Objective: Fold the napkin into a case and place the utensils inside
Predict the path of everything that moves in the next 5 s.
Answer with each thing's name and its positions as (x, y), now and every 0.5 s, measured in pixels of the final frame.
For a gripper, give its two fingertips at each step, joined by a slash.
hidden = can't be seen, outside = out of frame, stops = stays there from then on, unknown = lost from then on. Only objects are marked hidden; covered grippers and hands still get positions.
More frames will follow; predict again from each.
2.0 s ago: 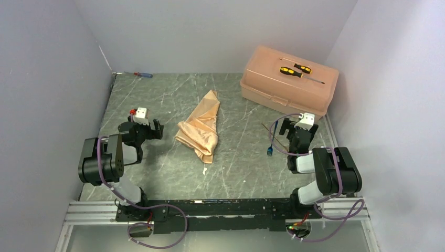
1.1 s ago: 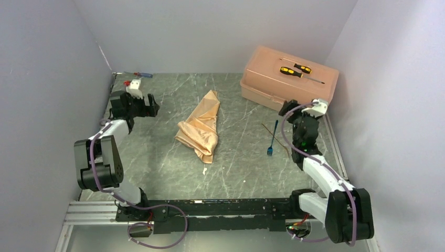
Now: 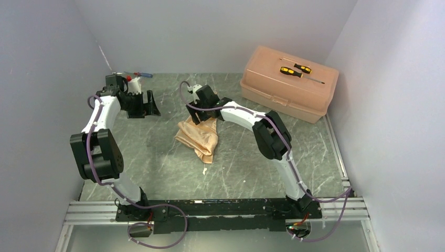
peach cloth napkin: (200, 128) (200, 128) (202, 130) (204, 130) (205, 130) (206, 130) (206, 128) (201, 107) (191, 82) (189, 79) (186, 67)
robot's left gripper: (145, 116)/(160, 114) (145, 117)/(161, 116) (162, 118)/(177, 121) (180, 120)/(193, 125) (193, 121)/(203, 126) (202, 126)/(203, 127) (200, 122)/(200, 122) (180, 79)/(180, 79) (127, 31)/(127, 31) (127, 36)/(127, 36) (133, 23)/(133, 23)
robot's right gripper: (193, 121)/(204, 115) (195, 119)/(196, 119) (213, 110)/(213, 110) (231, 133)/(232, 133) (233, 132)/(233, 132) (235, 130)/(235, 130) (235, 127)/(235, 127) (238, 95)/(238, 95) (237, 54)/(238, 54) (241, 43)/(241, 43) (240, 27)/(240, 27)

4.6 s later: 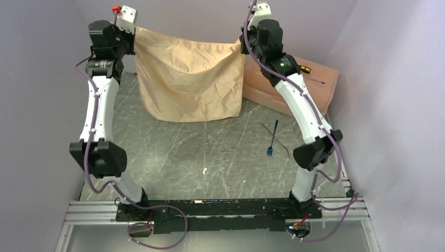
peach cloth napkin: (188, 78) (185, 63) (188, 82) (198, 129) stops
robot's left gripper: (131, 36)/(131, 36) (129, 13)/(129, 13) (138, 80)/(138, 80) (148, 139)/(149, 140) (147, 121)/(159, 132) (156, 111)/(166, 117) (154, 125)/(163, 132) (155, 131)/(164, 138) (158, 137)/(165, 142) (163, 140)/(164, 141) (163, 136)/(163, 136)
robot's right gripper: (242, 37)/(242, 37) (239, 24)/(239, 24) (222, 98)/(222, 98) (235, 160)/(238, 158) (226, 137)/(240, 130) (224, 126)/(234, 123) (222, 140)/(233, 136) (227, 152)/(240, 144) (225, 162)/(237, 155) (225, 164)/(237, 157) (226, 170)/(237, 160)

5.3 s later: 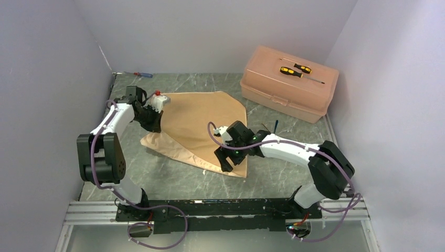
robot's left gripper: (160, 131)/(160, 131) (157, 137)/(162, 140) (152, 136)/(161, 142) (152, 130)/(160, 138) (159, 133)/(165, 141) (154, 124)/(161, 132) (162, 140)/(167, 148) (160, 139)/(166, 145) (158, 144)/(161, 147) (152, 138)/(158, 143) (150, 139)/(155, 143)
robot's right gripper: (223, 170)/(233, 159) (222, 175)/(231, 166) (227, 173)/(231, 170) (230, 172)/(230, 171) (229, 175)/(235, 169) (233, 177)/(233, 176) (237, 182)/(237, 182) (236, 180)/(237, 180) stops

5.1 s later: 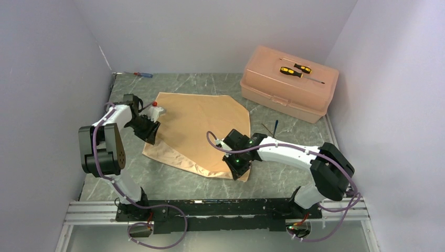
peach cloth napkin: (200, 136) (200, 136) (200, 136) (200, 137) (200, 138) (199, 138) (199, 132) (200, 126) stops
robot's left gripper: (150, 140)/(155, 143) (152, 144)/(154, 145) (153, 145)/(153, 145) (152, 141)/(152, 141) (147, 152)/(147, 152) (143, 158)/(143, 158) (143, 119)/(143, 119) (151, 104)/(151, 104) (161, 104)/(161, 104) (152, 106)/(165, 112) (144, 133)/(155, 138)
robot's right gripper: (235, 178)/(235, 178) (234, 177)/(234, 177) (234, 177)/(234, 177) (231, 171)/(231, 171) (234, 183)/(234, 183) (235, 180)/(235, 180) (231, 132)/(231, 132) (240, 122)/(240, 122) (244, 114)/(244, 114) (244, 108)/(249, 104) (240, 131)/(249, 126)

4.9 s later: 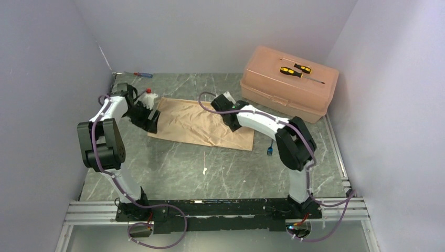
peach cloth napkin: (202, 124) (202, 124) (202, 124) (202, 124) (195, 126) (190, 128) stops
robot's left gripper: (145, 126)/(157, 132) (146, 135)/(156, 138) (148, 133)/(153, 135) (150, 134)/(150, 134) (142, 140)/(142, 140) (131, 139)/(139, 142) (131, 122)/(140, 123) (141, 118)/(148, 119) (143, 115)/(144, 115) (143, 114)/(147, 114) (146, 115)/(147, 116)
robot's right gripper: (240, 125)/(250, 120) (240, 144)/(250, 140) (244, 143)/(252, 140) (244, 142)/(253, 140) (235, 131)/(247, 127) (234, 115)/(245, 113) (235, 109)/(244, 108) (236, 112)/(241, 111) (237, 111)/(238, 111) (236, 107)/(237, 107) (235, 107)/(236, 107)

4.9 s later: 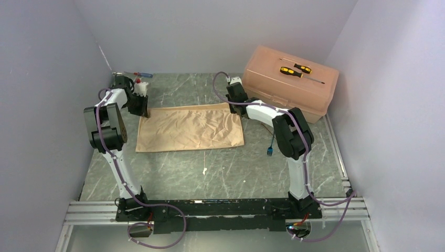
robot's right gripper: (235, 107)/(236, 107) (235, 107)/(236, 107) (235, 107)/(236, 107) (233, 100)/(234, 100) (230, 104)/(237, 102) (232, 106)/(241, 104) (227, 97)/(229, 96) (228, 103)/(229, 103) stops

